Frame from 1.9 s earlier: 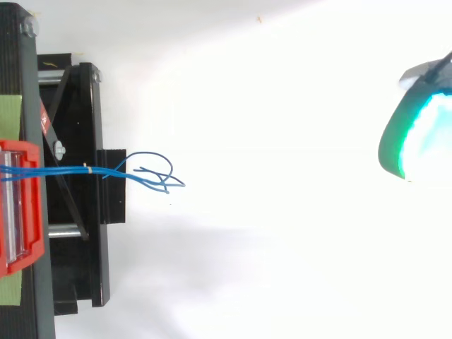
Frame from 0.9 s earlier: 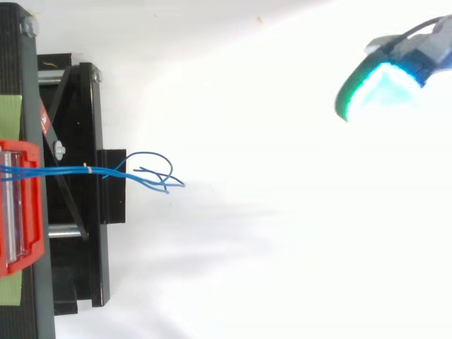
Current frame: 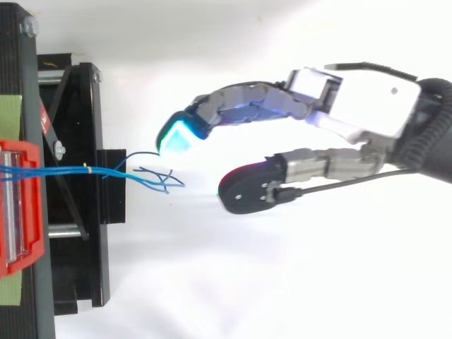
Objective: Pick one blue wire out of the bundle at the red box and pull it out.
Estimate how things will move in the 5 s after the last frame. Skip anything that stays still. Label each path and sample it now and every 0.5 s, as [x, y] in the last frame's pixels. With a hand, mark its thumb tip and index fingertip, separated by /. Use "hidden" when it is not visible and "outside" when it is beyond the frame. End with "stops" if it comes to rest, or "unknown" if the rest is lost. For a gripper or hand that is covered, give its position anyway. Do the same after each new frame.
blue wire: [95, 171] [95, 171] [95, 171] [95, 171] [95, 171] [96, 171] [98, 172] [103, 169] [106, 166] [107, 163] [107, 160]
bundle of blue wires: [90, 172] [90, 172] [90, 172] [90, 172] [90, 172] [92, 172] [93, 172] [100, 170] [102, 167] [102, 164] [102, 162]
robot hand: [216, 191]/[166, 161] [153, 195]/[114, 177] [138, 198]/[103, 180] [116, 201]/[87, 182] [104, 206]/[83, 185] [98, 213]/[81, 188] [95, 216]/[83, 191] [86, 212]/[86, 193] [83, 205]/[89, 190] [82, 195]/[91, 186] [81, 184]/[93, 183]

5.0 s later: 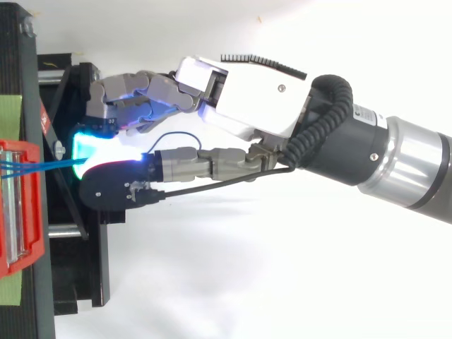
blue wire: [107, 160] [107, 157] [108, 160] [108, 160] [108, 160] [109, 161] [109, 163] [109, 165] [110, 169] [110, 176] [110, 178]
bundle of blue wires: [102, 162] [103, 159] [103, 162] [104, 162] [105, 162] [105, 163] [105, 166] [105, 168] [105, 172] [105, 178] [105, 181]
robot hand: [81, 184]/[93, 183] [78, 183]/[91, 181] [83, 200]/[96, 185] [78, 182]/[95, 184] [90, 226]/[92, 184] [76, 197]/[91, 184] [78, 201]/[93, 186] [77, 201]/[93, 187] [77, 203]/[95, 189] [86, 219]/[99, 192] [75, 202]/[99, 193]

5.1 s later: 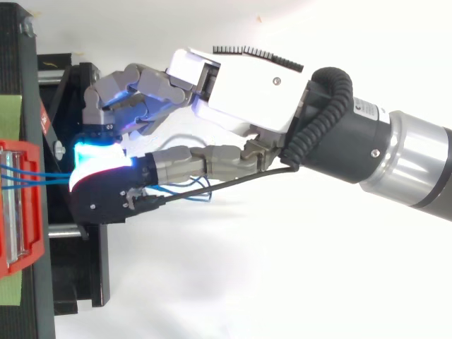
blue wire: [110, 178] [111, 179] [111, 182] [111, 185] [111, 189] stops
bundle of blue wires: [105, 182] [105, 182] [106, 186] [105, 188] [105, 191] stops
robot hand: [71, 194]/[99, 193] [72, 198]/[99, 192] [69, 184]/[101, 196] [85, 225]/[102, 202] [94, 237]/[101, 203] [81, 219]/[101, 203] [74, 211]/[101, 203] [77, 217]/[100, 203] [80, 223]/[99, 203] [83, 223]/[102, 203] [92, 226]/[110, 204]

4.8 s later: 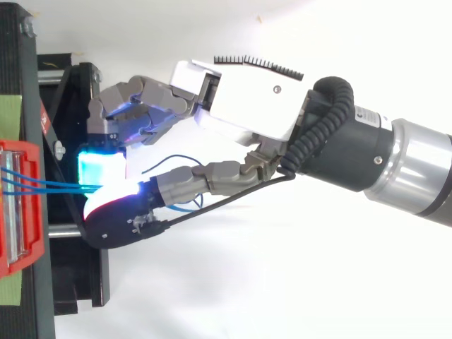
blue wire: [111, 188] [113, 191] [115, 194] stops
bundle of blue wires: [105, 191] [107, 196] [110, 200] [110, 200] [110, 201] [110, 201] [111, 202] [111, 202] [111, 202] [110, 204] [109, 206]
robot hand: [85, 222]/[103, 202] [104, 231]/[119, 207] [119, 237]/[132, 211] [117, 236]/[132, 212] [115, 235]/[132, 213] [112, 233]/[131, 213] [108, 227]/[131, 213] [108, 231]/[131, 213] [112, 238]/[131, 213] [115, 240]/[132, 214] [118, 242]/[132, 214]

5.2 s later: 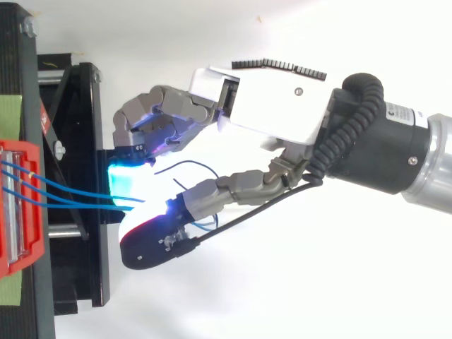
blue wire: [115, 197] [115, 197] [115, 198] [114, 197] [114, 198] [114, 196] [130, 194] [146, 192] [162, 178] [169, 139] [168, 136]
bundle of blue wires: [109, 207] [109, 208] [109, 208] [109, 208] [107, 211] [103, 211] [99, 210] [95, 208] [92, 207] stops
robot hand: [119, 242]/[132, 214] [120, 244]/[132, 215] [120, 246]/[131, 215] [105, 227]/[129, 213] [107, 231]/[129, 213] [106, 230]/[128, 213] [142, 229]/[162, 212] [177, 228]/[195, 212] [208, 214]/[224, 199] [216, 172]/[227, 161] [215, 169]/[227, 158]

